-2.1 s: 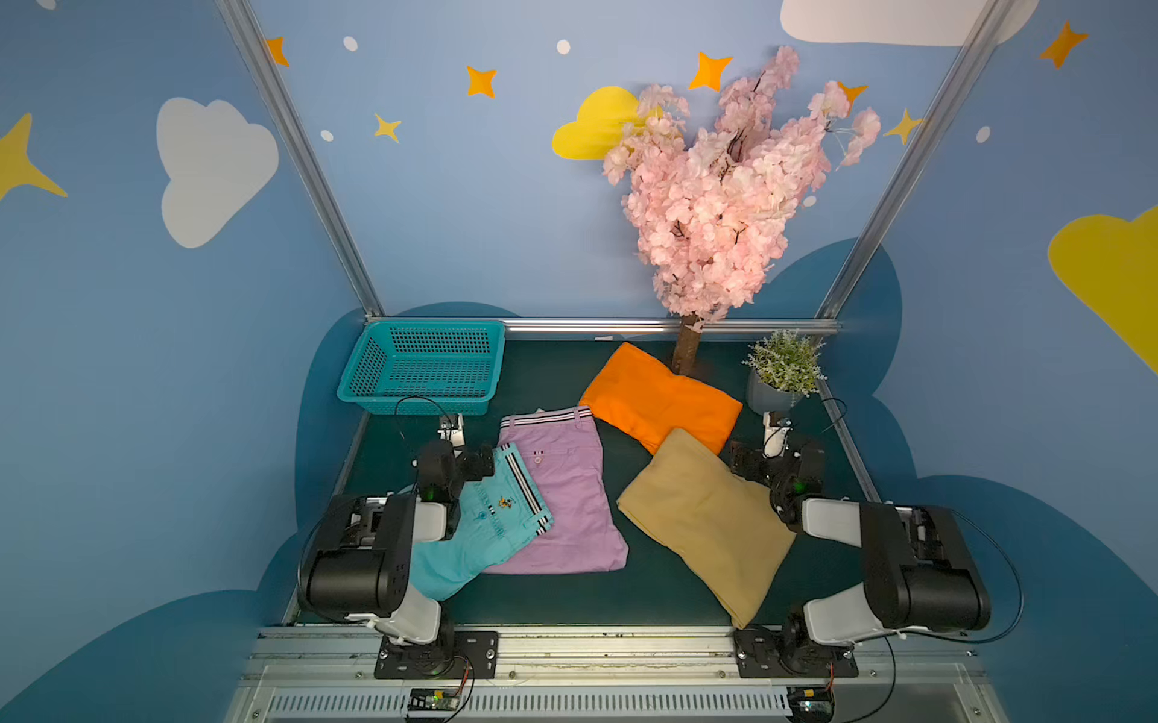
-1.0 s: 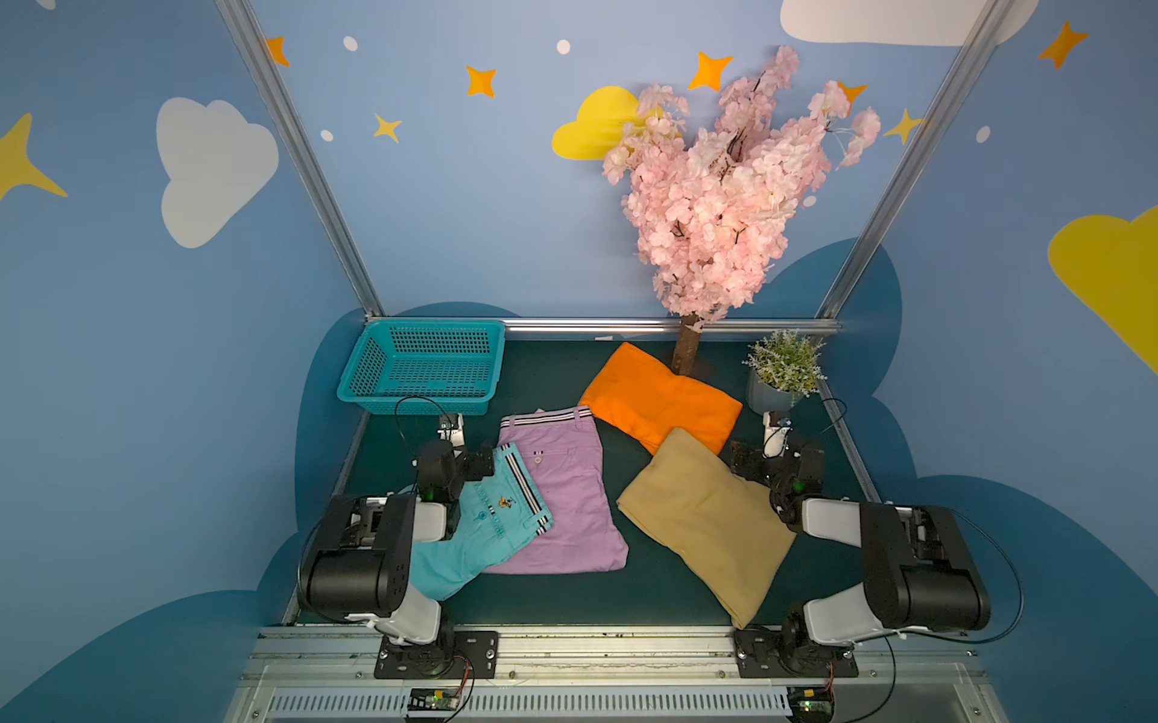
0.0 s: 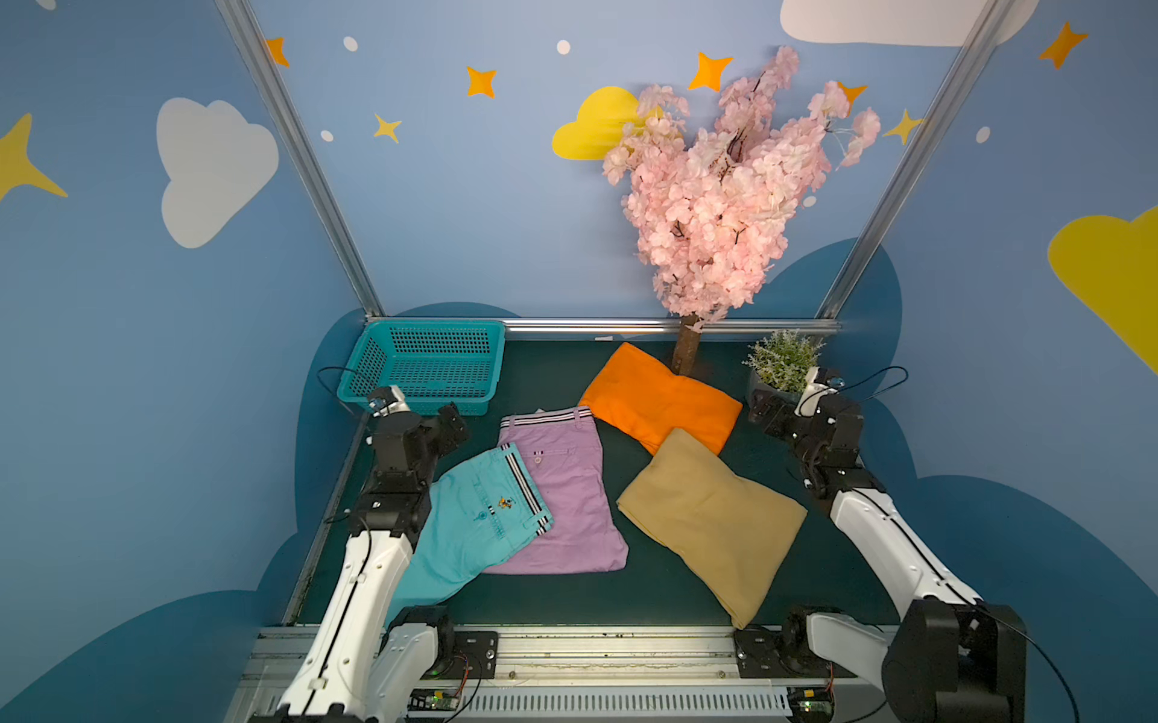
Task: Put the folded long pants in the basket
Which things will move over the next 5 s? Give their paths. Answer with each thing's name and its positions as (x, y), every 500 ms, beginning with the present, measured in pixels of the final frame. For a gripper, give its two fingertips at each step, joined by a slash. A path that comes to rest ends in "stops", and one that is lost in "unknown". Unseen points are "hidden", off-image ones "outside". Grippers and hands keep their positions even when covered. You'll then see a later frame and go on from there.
turquoise folded pants: (452, 524) (452, 524) (452, 524) (452, 524) (452, 524) (454, 523) (471, 517) (483, 517) (485, 519) (487, 522) (516, 531)
teal plastic basket: (423, 365) (423, 365) (423, 365) (423, 365) (423, 365) (423, 365) (423, 365) (423, 365) (423, 365) (418, 371) (492, 392)
robot's left gripper: (408, 431)/(451, 407) (492, 519)/(506, 503) (487, 523)/(496, 513) (485, 528)/(494, 518) (483, 528)/(493, 517) (480, 529)/(492, 517) (475, 465)/(490, 452) (479, 386)/(498, 377) (487, 390)/(505, 388) (490, 384)/(496, 384) (547, 385)/(553, 385)
robot's right gripper: (754, 392)/(789, 406) (580, 452)/(598, 455) (532, 501)/(549, 506) (524, 500)/(538, 506) (516, 501)/(523, 505) (517, 501)/(519, 501) (540, 494)/(541, 494) (546, 499)/(548, 499) (550, 502)/(551, 502) (552, 505)/(554, 505) (573, 513)/(575, 513)

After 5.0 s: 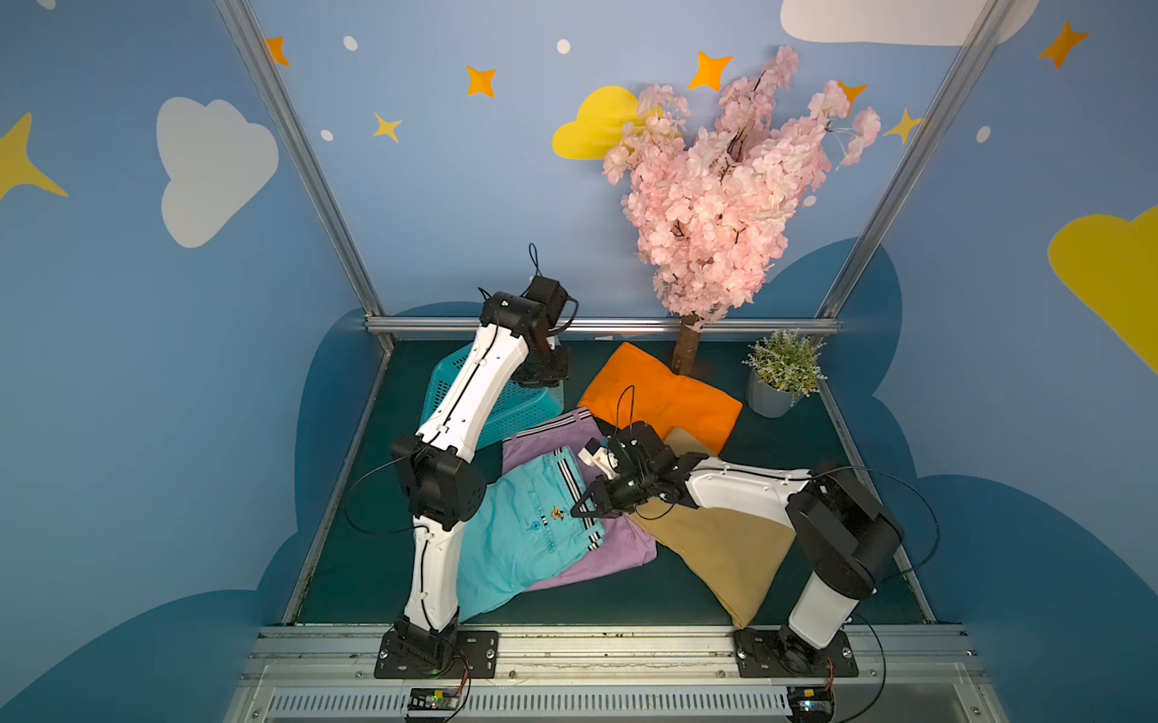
turquoise folded pants: (516, 531) (548, 531) (560, 524) (579, 516) (594, 512) (595, 512) (593, 512) (595, 504) (572, 416) (533, 391) (523, 390)
teal plastic basket: (492, 392) (525, 405) stops
robot's left gripper: (547, 385)/(553, 385) (598, 418)/(613, 416) (553, 413)/(581, 407) (488, 544)/(514, 528) (511, 538)/(529, 526) (516, 536)/(531, 526) (521, 520)/(522, 519) (518, 504)/(518, 504) (487, 415)/(487, 415) (449, 378)/(449, 378) (458, 385)/(458, 384)
robot's right gripper: (573, 513)/(575, 513) (613, 513)/(615, 513) (628, 506)/(630, 507) (652, 500)/(653, 500) (662, 501)/(664, 502) (662, 501)/(663, 502) (662, 503)/(663, 504) (675, 502)/(676, 503) (653, 423)/(655, 424) (589, 381)/(591, 383) (585, 392)/(586, 394)

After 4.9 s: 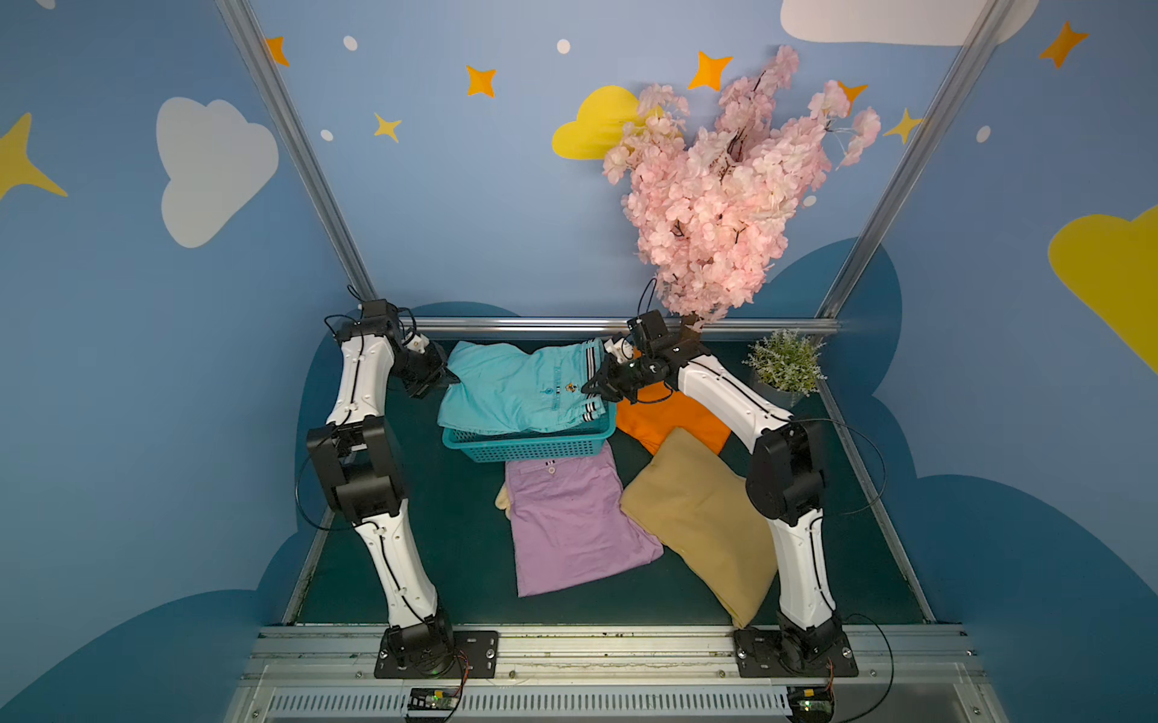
turquoise folded pants: (521, 387) (527, 398) (529, 399) (530, 399) (530, 399) (530, 399) (530, 399) (525, 398) (498, 392) (472, 386) (462, 390)
teal plastic basket: (532, 405) (532, 405) (532, 405) (532, 405) (532, 405) (532, 405) (532, 405) (527, 404) (501, 397) (475, 390) (462, 394)
robot's left gripper: (456, 381)/(456, 381) (467, 402)/(467, 401) (457, 394)/(466, 388) (449, 390)/(459, 383) (492, 436)/(510, 427) (572, 548)/(590, 548) (646, 512)/(666, 520) (656, 480)/(679, 489) (607, 468)/(629, 472) (556, 452)/(579, 451) (548, 473)/(569, 468)
robot's right gripper: (583, 389)/(585, 391) (591, 405)/(593, 406) (585, 406)/(597, 414) (604, 394)/(621, 402) (661, 428)/(681, 433) (700, 508)/(725, 513) (724, 497)/(747, 509) (725, 495)/(746, 508) (720, 498)/(741, 511) (716, 498)/(735, 511) (648, 474)/(667, 480)

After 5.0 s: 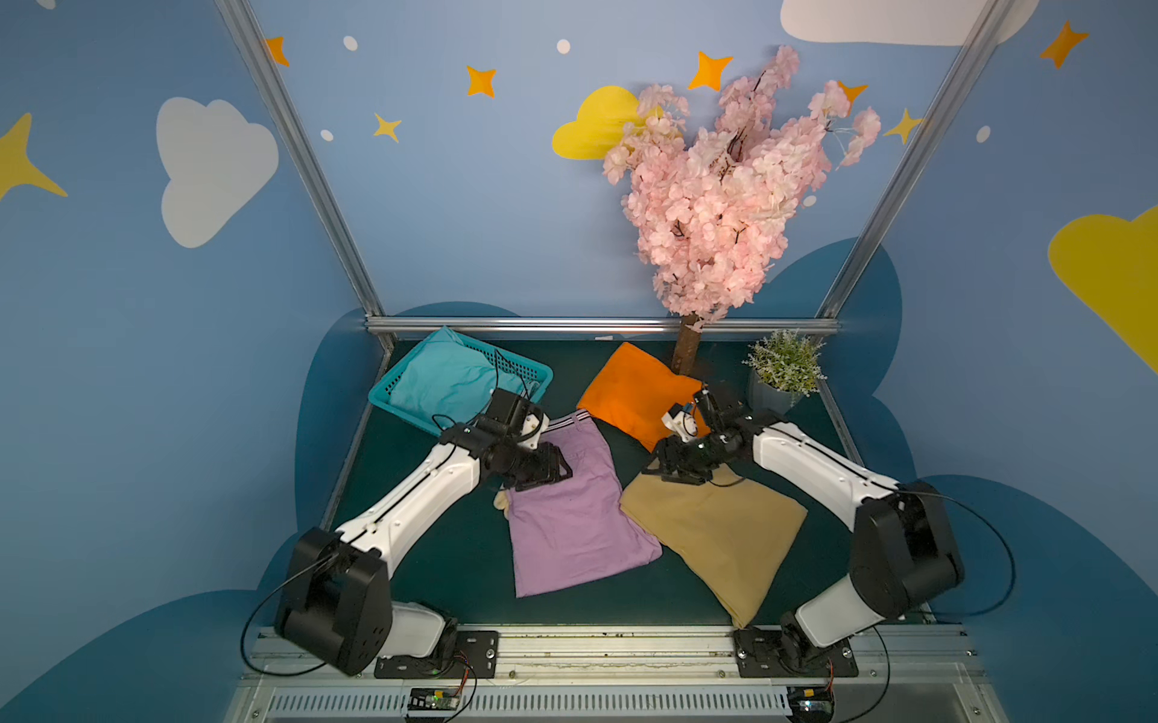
purple folded pants: (574, 508) (574, 508) (547, 527) (543, 530) (543, 529) (545, 528) (569, 517) (606, 499) (622, 492) (622, 483) (604, 430)
beige work gloves: (537, 474) (537, 474) hidden hidden hidden hidden hidden (572, 463) stops
robot's left gripper: (551, 481)/(572, 476) (551, 594)/(570, 588) (517, 564)/(537, 552) (512, 571)/(532, 559) (514, 572)/(534, 560) (515, 572)/(535, 560) (516, 571)/(536, 559) (541, 571)/(562, 557) (573, 546)/(574, 545) (557, 494)/(557, 494) (524, 433)/(524, 433)
robot's right gripper: (642, 469)/(662, 475) (596, 457)/(612, 462) (580, 497)/(591, 501) (594, 436)/(614, 440) (582, 453)/(599, 457) (578, 451)/(579, 452) (638, 411)/(640, 411) (682, 444)/(684, 445) (680, 444)/(682, 445) (690, 436)/(691, 438) (681, 397)/(682, 399)

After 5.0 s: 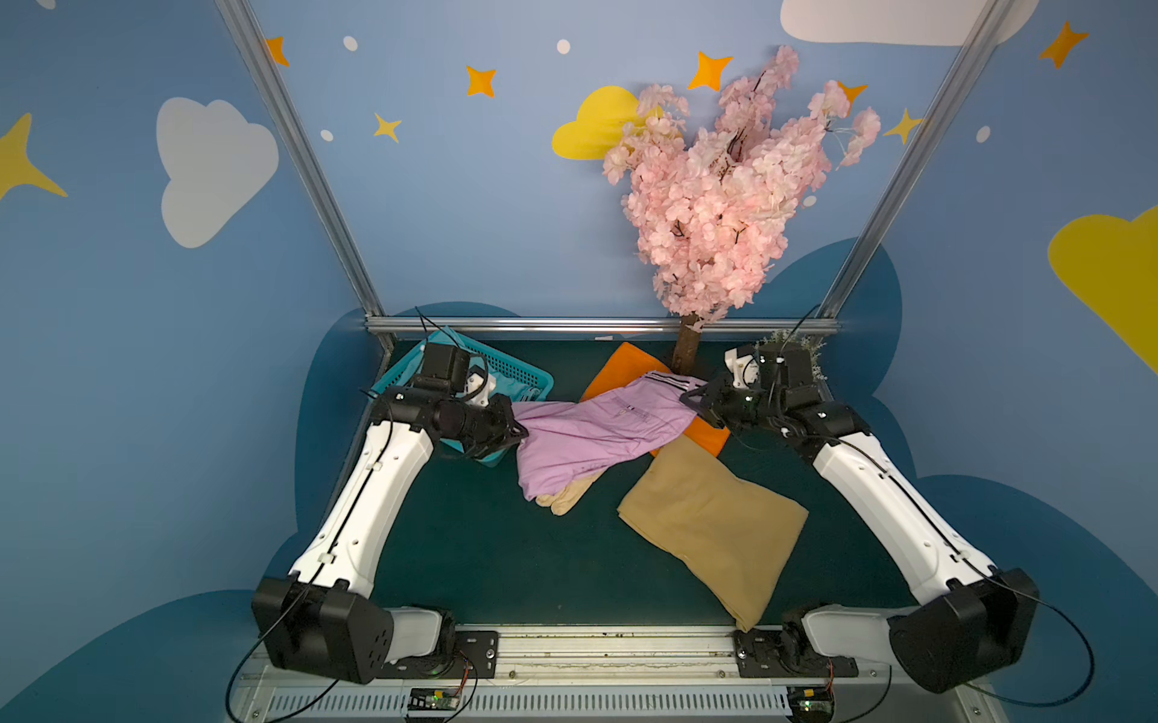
turquoise folded pants: (461, 392) (461, 392) (461, 392) (463, 394) (475, 402) (497, 417) (502, 422) (502, 423) (501, 424) (501, 425) hidden
purple folded pants: (604, 430) (512, 399) (461, 383) (455, 400) (478, 428) (519, 451) (505, 434) (489, 423) stops
teal plastic basket: (461, 396) (461, 396) (461, 396) (464, 398) (477, 406) (500, 420) stops
beige work gloves: (572, 463) (572, 463) (572, 463) (572, 463) (580, 466) (599, 474) stops
robot's left gripper: (524, 433)/(524, 433) (447, 372)/(447, 372) (408, 350)/(408, 350) (408, 354)/(408, 354) (431, 398)/(431, 398) (474, 458)/(475, 458) (447, 373)/(447, 373) (453, 415)/(453, 415) (449, 359)/(449, 359) (452, 403)/(452, 403) (448, 412)/(448, 412)
robot's right gripper: (681, 397)/(683, 399) (582, 384)/(584, 385) (520, 370)/(522, 371) (491, 417)/(493, 418) (531, 443)/(533, 443) (594, 428)/(596, 428) (547, 381)/(549, 381) (559, 446)/(561, 446) (554, 391)/(556, 391) (539, 439)/(541, 439) (552, 440)/(554, 440)

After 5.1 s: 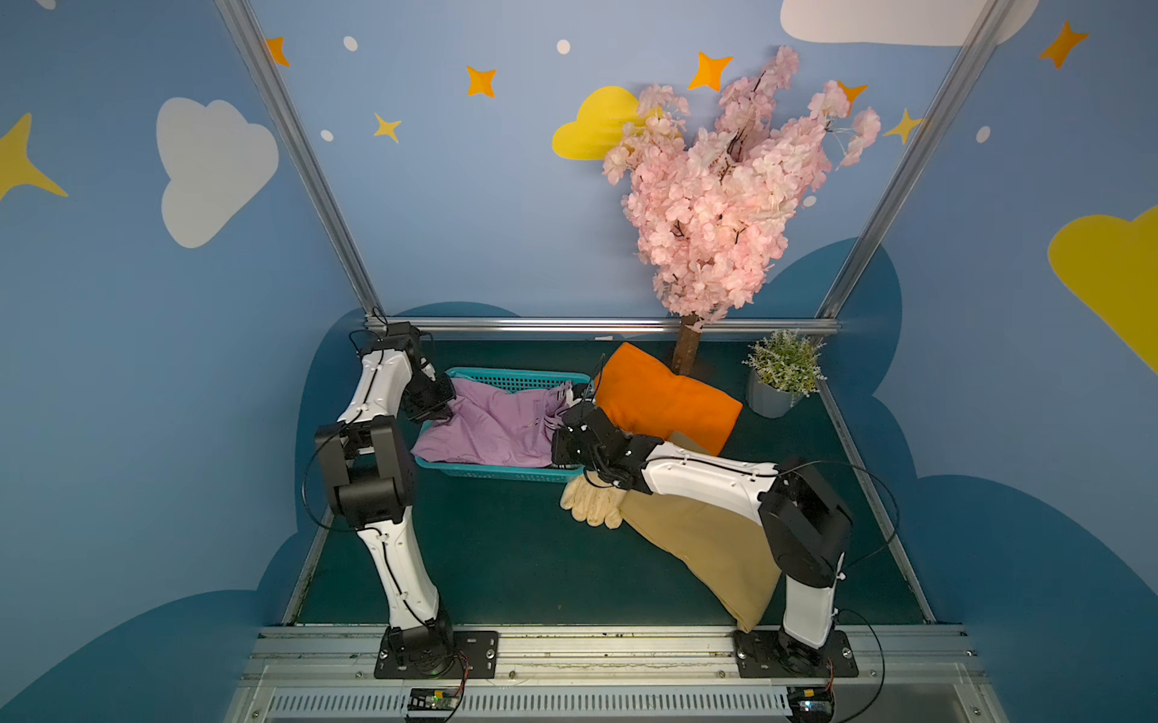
robot's left gripper: (448, 415)/(448, 415) (440, 417)/(451, 412) (466, 406)/(466, 406) (457, 452)/(457, 452) (444, 454)/(456, 449) (522, 425)/(540, 422) (611, 484)/(630, 488) (640, 474)/(666, 483) (646, 463)/(670, 473) (654, 474)/(656, 475) (622, 471)/(625, 471)
robot's right gripper: (554, 436)/(556, 436) (550, 452)/(568, 451) (575, 405)/(587, 405) (548, 428)/(555, 429) (566, 409)/(577, 409) (669, 429)/(691, 435) (723, 461)/(743, 472) (732, 477)/(764, 494) stops

